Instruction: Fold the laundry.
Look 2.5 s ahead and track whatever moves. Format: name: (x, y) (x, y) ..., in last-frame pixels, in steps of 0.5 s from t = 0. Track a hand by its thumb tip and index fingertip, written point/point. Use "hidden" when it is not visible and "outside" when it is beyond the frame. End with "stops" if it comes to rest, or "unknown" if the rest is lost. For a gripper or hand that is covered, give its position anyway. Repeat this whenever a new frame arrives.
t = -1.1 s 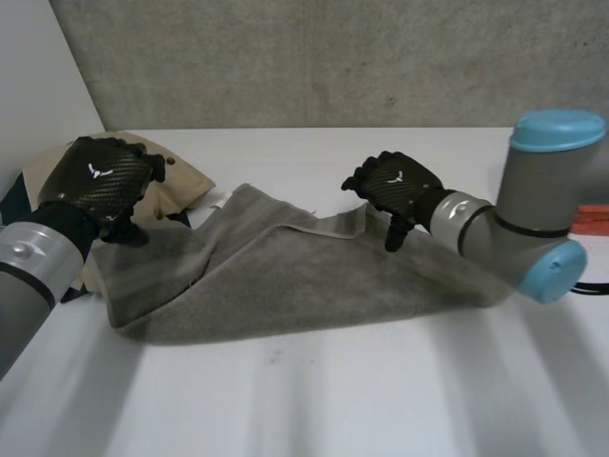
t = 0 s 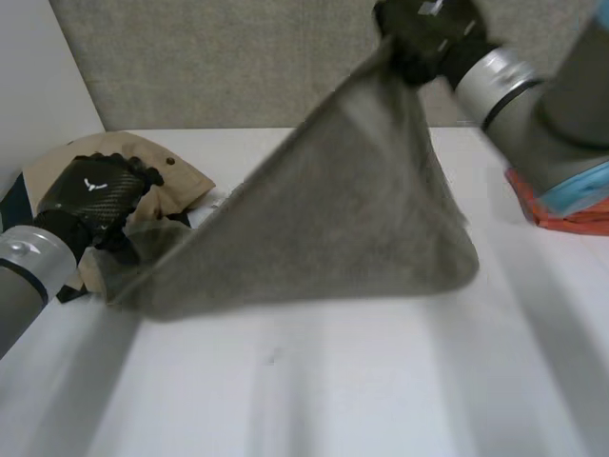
gray towel: (324, 213) (389, 171) (387, 168) (361, 110) (375, 88) (379, 187)
left robot hand: (131, 259)/(156, 184) (160, 269)/(173, 232) (168, 179)/(176, 149) (166, 89)/(173, 55) outside (219, 201)/(229, 177)
right robot hand: (400, 67)/(384, 40) outside outside outside outside (575, 187)/(570, 167)

